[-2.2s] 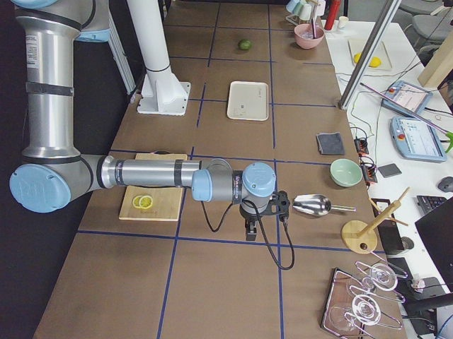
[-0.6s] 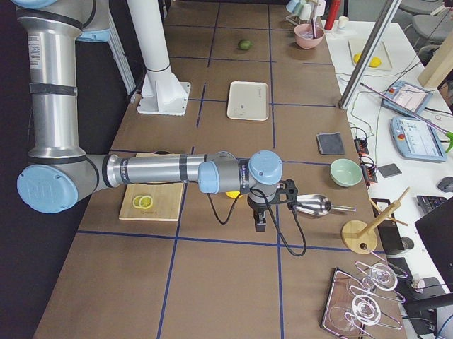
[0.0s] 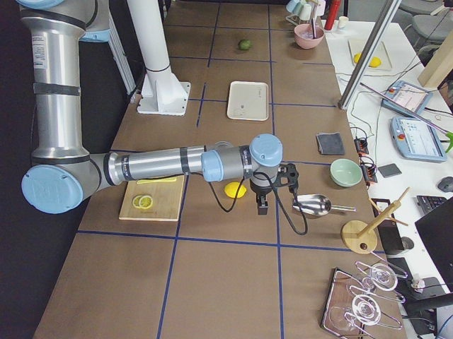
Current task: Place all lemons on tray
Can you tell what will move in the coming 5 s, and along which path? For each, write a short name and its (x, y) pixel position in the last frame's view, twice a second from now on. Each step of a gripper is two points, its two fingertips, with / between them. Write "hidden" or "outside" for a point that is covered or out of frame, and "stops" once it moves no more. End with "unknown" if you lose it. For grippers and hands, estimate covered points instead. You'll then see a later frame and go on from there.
yellow lemon: (235, 190) (235, 190) (235, 190) (235, 190) (236, 188) (237, 185) (240, 160) (245, 122) (244, 101) (241, 90) (242, 91)
robot's left gripper: outside outside outside outside outside outside outside (254, 6)/(253, 12) (251, 22)/(251, 28) (248, 31)/(248, 38) (246, 38)/(246, 45)
robot's right gripper: (259, 187)/(260, 211) (250, 174)/(249, 194) (237, 176)/(236, 194) (232, 182)/(232, 199) (235, 181)/(235, 198) (235, 184)/(235, 196) (241, 152)/(240, 165) (248, 114)/(247, 125) (245, 95)/(243, 105) (242, 86)/(240, 96) (243, 83)/(242, 92)

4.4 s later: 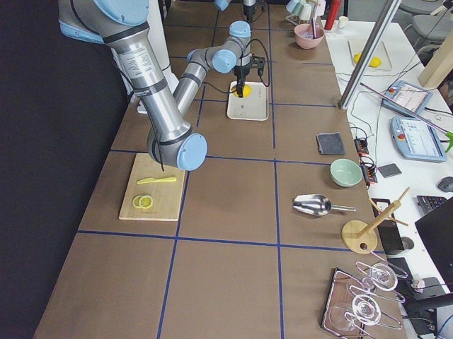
yellow lemon: (241, 90) (242, 91) (242, 91) (243, 91) (244, 96) (245, 99) (246, 102) stops
robot's left gripper: (249, 29)/(249, 36) (247, 36)/(247, 44) (245, 40)/(245, 48) (244, 43)/(244, 48) (239, 36)/(239, 41) (239, 33)/(239, 38) (239, 38)/(240, 44) (239, 52)/(240, 58) (245, 69)/(247, 75) (243, 80)/(245, 86) (244, 85)/(246, 92)
robot's right gripper: (242, 88)/(241, 97) (243, 84)/(241, 92) (243, 84)/(242, 93) (243, 88)/(242, 96) (245, 94)/(244, 102) (248, 99)/(247, 106) (249, 94)/(247, 105) (255, 89)/(253, 101) (258, 97)/(258, 110) (260, 110)/(262, 124) (259, 124)/(262, 138)

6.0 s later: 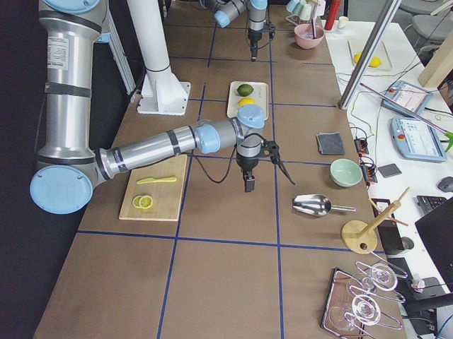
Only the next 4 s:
robot's left gripper: (251, 52)/(252, 62) (256, 25)/(254, 34) (257, 2)/(253, 9) outside outside outside stops
robot's right gripper: (244, 173)/(248, 191) (246, 205)/(249, 227) (253, 198)/(256, 222) (249, 203)/(251, 227) (246, 208)/(247, 233) stops

